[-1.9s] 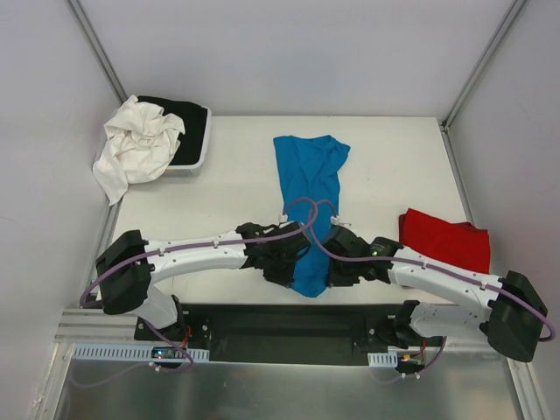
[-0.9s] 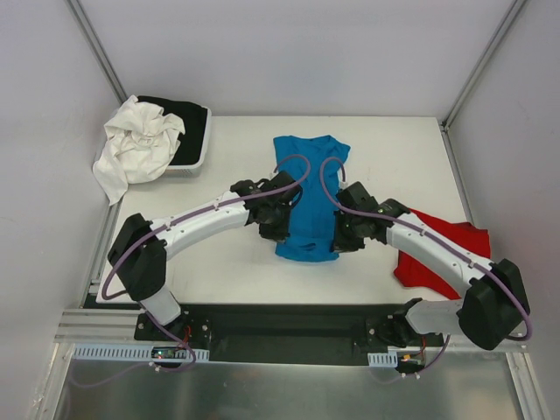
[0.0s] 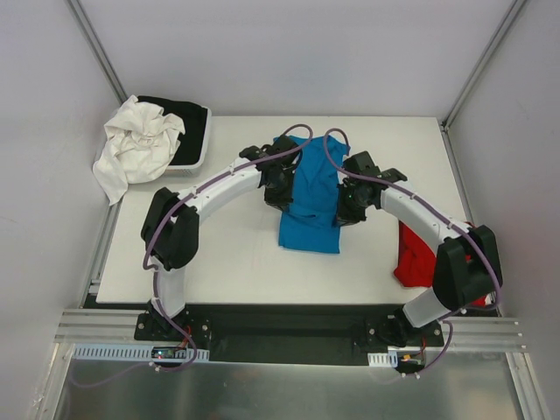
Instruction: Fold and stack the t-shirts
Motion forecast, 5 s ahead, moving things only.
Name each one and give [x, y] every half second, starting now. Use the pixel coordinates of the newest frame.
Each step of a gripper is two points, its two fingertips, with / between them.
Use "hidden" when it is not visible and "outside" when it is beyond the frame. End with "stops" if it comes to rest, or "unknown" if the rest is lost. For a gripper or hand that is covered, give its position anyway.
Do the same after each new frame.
blue t-shirt: [311, 193] [311, 192] [311, 190] [312, 190] [312, 190] [311, 190] [309, 194] [308, 204] [306, 212] [305, 217] [304, 217]
robot's left gripper: [286, 210]/[287, 210] [286, 207]/[286, 207] [286, 202]/[286, 202] [267, 200]/[295, 201] [281, 200]/[297, 201] [293, 218]/[294, 218] [288, 223]/[289, 223] [283, 235]/[284, 235] [285, 247]/[285, 247] [278, 253]/[287, 254] [260, 183]/[292, 182]
robot's right gripper: [335, 225]/[335, 225] [335, 217]/[335, 217] [334, 210]/[334, 210] [323, 202]/[342, 206] [338, 223]/[338, 223] [329, 224]/[329, 224] [319, 228]/[319, 228] [324, 244]/[324, 244] [328, 253]/[328, 253] [328, 257]/[332, 258] [326, 189]/[349, 196]

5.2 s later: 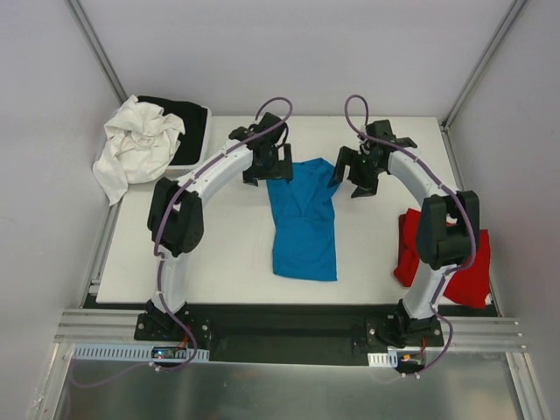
robot's left gripper: [256, 182]/[285, 180] [232, 172]/[256, 160] [250, 172]/[272, 160] [255, 177]/[276, 167] [276, 177]/[292, 169] [272, 183]/[291, 174] [278, 183]/[279, 183] [272, 184]/[286, 178] [267, 182]/[289, 174] [245, 174]/[266, 165] [251, 174]/[273, 165]
robot's right gripper: [330, 186]/[352, 195] [335, 163]/[355, 174] [339, 161]/[357, 174] [338, 161]/[353, 176] [336, 170]/[351, 185] [319, 162]/[333, 176] [320, 175]/[320, 175] [316, 176]/[322, 183] [314, 168]/[326, 179] [326, 159]/[337, 172] [319, 155]/[329, 167]

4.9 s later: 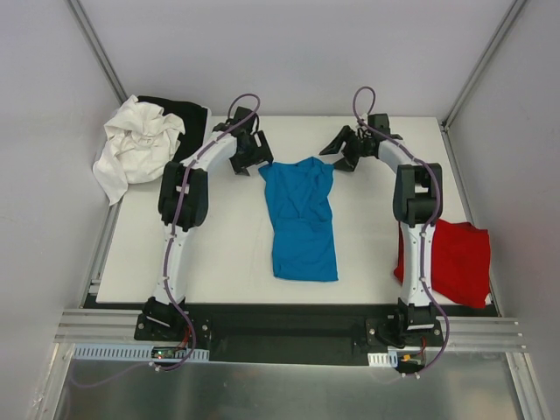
blue t-shirt: [302, 219] [302, 219] [302, 219] [302, 225] [302, 228] [301, 225] [301, 231] [302, 236] [302, 240] [303, 243] [304, 247]
robot's left gripper: [250, 174]/[271, 165] [265, 173]/[271, 170] [268, 172]/[269, 172] [271, 174]/[272, 174] [276, 175]/[277, 175] [274, 166]/[275, 165] [275, 182]/[276, 182] [275, 188]/[276, 188] [276, 195]/[277, 195] [274, 199]/[276, 199] [273, 212]/[275, 212]
robot's right gripper: [321, 155]/[331, 167] [318, 168]/[319, 168] [319, 168]/[319, 168] [318, 171]/[318, 171] [315, 169]/[315, 169] [317, 166]/[317, 167] [321, 184]/[321, 184] [323, 192]/[324, 192] [327, 204]/[327, 204] [330, 206]/[331, 206] [337, 215]/[338, 215]

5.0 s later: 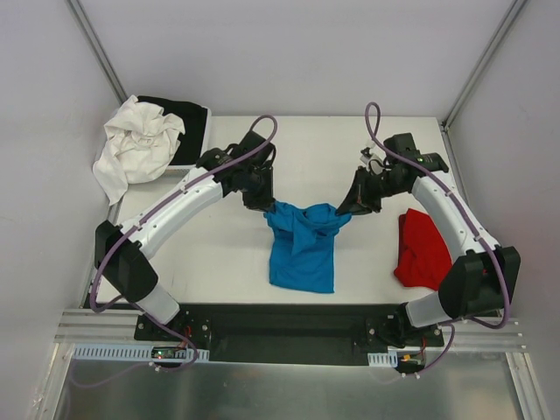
blue t-shirt: [304, 246] [303, 260] [308, 268] stops
robot's left gripper: [273, 210]/[275, 210] [266, 246]/[269, 245] [239, 280]/[271, 281] [247, 262]/[279, 263] [283, 257]/[284, 257] [267, 292]/[268, 292] [277, 292]/[278, 292] [294, 266]/[294, 267] [287, 272]/[288, 272] [254, 248]/[284, 249] [258, 266]/[285, 265]
robot's right gripper: [337, 214]/[337, 214] [336, 254]/[336, 254] [321, 276]/[348, 283] [342, 281]/[342, 281] [326, 278]/[326, 278] [318, 301]/[318, 301] [318, 299]/[318, 299] [327, 275]/[327, 275] [326, 274]/[338, 275] [336, 250]/[362, 258] [329, 249]/[350, 261]

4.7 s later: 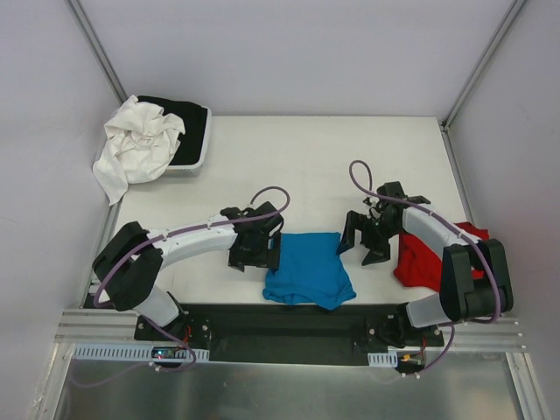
blue t-shirt: [308, 270] [308, 270] [308, 270] [308, 270] [309, 271] [300, 265] [278, 258] [255, 258] [252, 260] [253, 256] [257, 244]
robot's left gripper: [245, 268]/[274, 270] [270, 259]/[295, 257] [290, 216]/[305, 215] [305, 262]/[306, 262] [293, 281]/[294, 281] [281, 270]/[282, 270] [253, 260]/[253, 260] [230, 260]/[231, 259] [273, 230]/[273, 230] [270, 247]/[270, 247] [267, 218]/[268, 218]
robot's right gripper: [337, 253]/[362, 263] [322, 242]/[340, 255] [341, 226]/[343, 227] [350, 247]/[350, 247] [354, 257]/[354, 257] [360, 260]/[360, 260] [360, 260]/[360, 260] [359, 260]/[359, 260] [359, 260]/[359, 260] [360, 260]/[360, 260] [365, 271]/[365, 271]

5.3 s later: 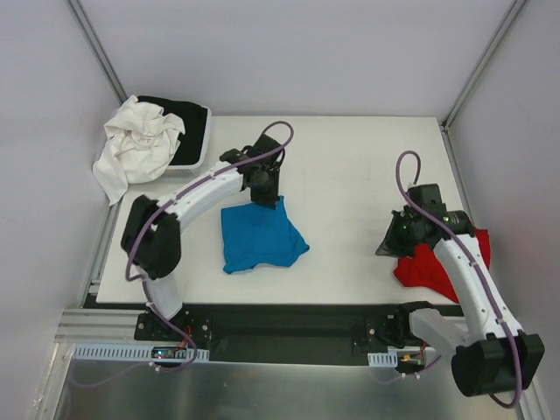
folded red t-shirt: [443, 257] [443, 257] [443, 257] [443, 257] [438, 252] [419, 236] [398, 222] [388, 209] [379, 198] stops
robot's left gripper: [275, 207]/[276, 207] [265, 222]/[266, 222] [259, 226]/[260, 226] [259, 226]/[260, 226] [259, 228]/[260, 228] [266, 223]/[267, 223] [266, 222]/[267, 222] [257, 220]/[258, 220] [251, 223]/[254, 223] [216, 242]/[248, 235] [219, 253]/[249, 246]
robot's right gripper: [378, 253]/[378, 253] [435, 252]/[435, 252] [445, 254]/[445, 254] [449, 258]/[449, 258] [442, 256]/[442, 256] [420, 235]/[420, 235] [399, 223]/[399, 223] [388, 206]/[388, 206] [378, 195]/[384, 200] [325, 200]/[349, 211] [308, 216]/[328, 228]

